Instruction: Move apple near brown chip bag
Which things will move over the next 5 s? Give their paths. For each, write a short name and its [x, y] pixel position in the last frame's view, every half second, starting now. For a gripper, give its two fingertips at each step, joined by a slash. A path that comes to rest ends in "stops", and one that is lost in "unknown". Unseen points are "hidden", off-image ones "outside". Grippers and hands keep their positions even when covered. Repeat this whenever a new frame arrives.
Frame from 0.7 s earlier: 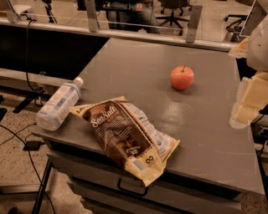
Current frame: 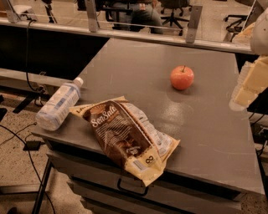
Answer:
red apple: [182, 78] [182, 78] [182, 78] [182, 78] [182, 78] [182, 78] [182, 77] [182, 75] [182, 71] [183, 69] [185, 69]
robot gripper: [236, 107]/[233, 40] [224, 93]/[233, 36] [212, 79]/[233, 32] [200, 71]/[229, 35] [188, 78]/[216, 48] [177, 85]/[201, 58] [172, 85]/[187, 64] [170, 81]/[179, 67] [172, 77]/[179, 63] [173, 75]/[180, 61] [175, 76]/[181, 61]

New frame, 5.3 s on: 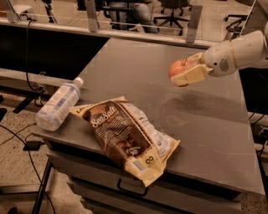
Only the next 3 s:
red apple: [182, 73] [177, 89] [173, 108] [176, 110] [176, 112] [176, 114] [175, 117]
robot gripper: [173, 80]/[178, 64] [171, 100]/[172, 80] [168, 122]/[166, 98] [170, 123]/[168, 99] [175, 127]/[169, 97] [181, 133]/[171, 93] [187, 140]/[173, 89]

